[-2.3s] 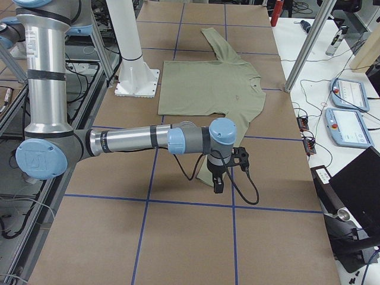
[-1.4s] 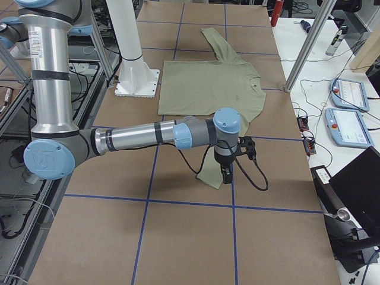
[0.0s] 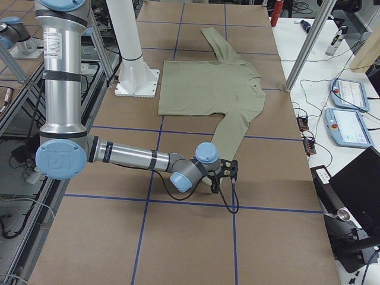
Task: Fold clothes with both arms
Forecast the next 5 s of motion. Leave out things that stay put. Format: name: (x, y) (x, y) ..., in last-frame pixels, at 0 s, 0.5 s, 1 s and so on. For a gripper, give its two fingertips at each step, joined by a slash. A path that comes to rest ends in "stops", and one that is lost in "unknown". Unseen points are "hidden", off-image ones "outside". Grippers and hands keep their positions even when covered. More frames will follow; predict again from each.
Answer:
olive green long-sleeve shirt: (216, 95) (216, 95) (216, 95) (216, 95) (216, 95) (216, 94) (216, 92) (215, 89) (214, 86) stops
robot's right gripper: (220, 173)/(218, 189) (219, 175)/(218, 190) (219, 178)/(218, 191) (219, 180)/(219, 187) (220, 179)/(220, 180) (223, 171)/(223, 172) (229, 140)/(229, 140) (230, 99)/(230, 100) (241, 73)/(240, 73) (243, 60)/(243, 60) (242, 49)/(242, 49)

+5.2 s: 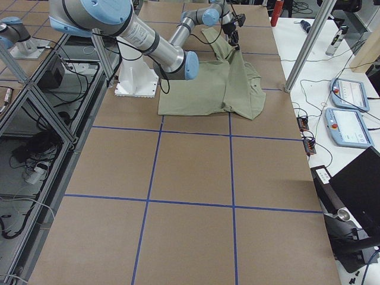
robot's left gripper: outside outside outside outside outside (222, 4)/(219, 9) (212, 17)/(210, 21) (207, 23)/(206, 26) (205, 27)/(204, 30) (204, 30)/(202, 33) (203, 30)/(202, 33)
robot's right gripper: (239, 50)/(238, 50) (228, 53)/(228, 53) (233, 48)/(233, 51) (240, 44)/(238, 53) (246, 62)/(246, 71) (250, 87)/(253, 98) (248, 107)/(253, 120) (247, 110)/(251, 123) stops

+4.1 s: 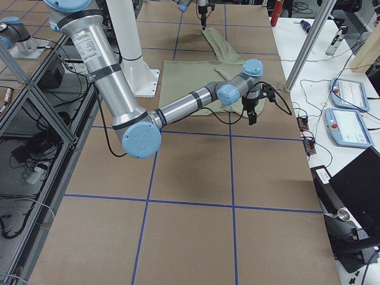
robot's left gripper: (204, 28)/(203, 31) (204, 30)/(202, 33) (203, 30)/(202, 33) (203, 31)/(202, 32) (204, 32)/(204, 32) (213, 32)/(213, 32) (229, 34)/(229, 34) (239, 38)/(239, 38) (236, 57)/(236, 57) (231, 80)/(231, 80) (223, 92)/(223, 92)
robot's right gripper: (247, 111)/(251, 124) (246, 111)/(251, 125) (246, 111)/(251, 125) (246, 111)/(251, 125) (246, 110)/(251, 124) (246, 110)/(251, 123) (246, 110)/(251, 123) (248, 113)/(252, 127) (249, 121)/(253, 136) stops

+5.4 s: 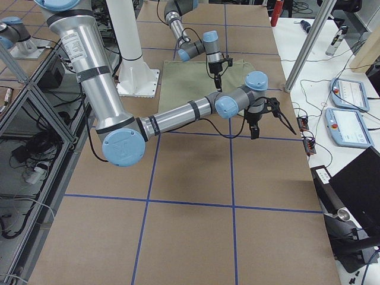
robot's left gripper: (220, 93)/(220, 95) (227, 78)/(225, 83) (234, 61)/(231, 66) (239, 47)/(235, 52) (240, 44)/(235, 49) stops
robot's right gripper: (249, 123)/(253, 138) (249, 114)/(252, 128) (242, 94)/(243, 108) (229, 84)/(230, 94) (223, 85)/(224, 91) (222, 88)/(224, 93) (220, 90)/(221, 94) (220, 92)/(220, 93) (224, 92)/(224, 92) (235, 100)/(235, 100) (239, 107)/(239, 107)

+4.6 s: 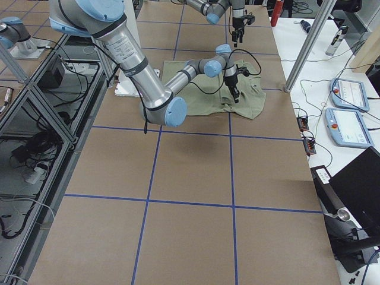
robot's left gripper: (240, 44)/(235, 48) (240, 44)/(235, 48) (239, 43)/(234, 47) (228, 37)/(224, 40) (206, 39)/(202, 42) (184, 51)/(183, 53) (170, 57)/(169, 61) (168, 60)/(168, 64) (166, 61)/(166, 65) stops
robot's right gripper: (236, 102)/(237, 103) (240, 108)/(241, 108) (241, 101)/(243, 106) (226, 96)/(227, 106) (200, 97)/(198, 108) (182, 99)/(178, 112) (176, 101)/(172, 113) stops

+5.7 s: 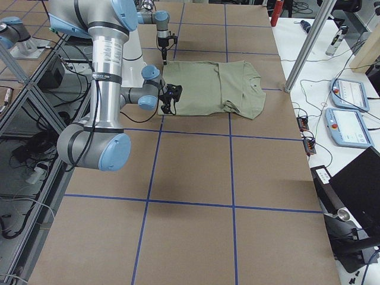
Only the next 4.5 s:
robot's left gripper: (165, 64)/(165, 66) (167, 64)/(166, 64) (167, 63)/(167, 63) (166, 64)/(166, 64) (167, 64)/(167, 64) (167, 64)/(167, 64) (167, 63)/(167, 63) (167, 63)/(167, 63) (165, 46)/(165, 46) (168, 36)/(168, 36)
robot's right gripper: (176, 100)/(171, 113) (174, 101)/(169, 113) (167, 104)/(158, 115) (164, 105)/(155, 116) (163, 107)/(156, 115) (162, 109)/(156, 116) (161, 110)/(158, 113) (163, 109)/(163, 109) (160, 93)/(160, 93) (163, 77)/(162, 77)

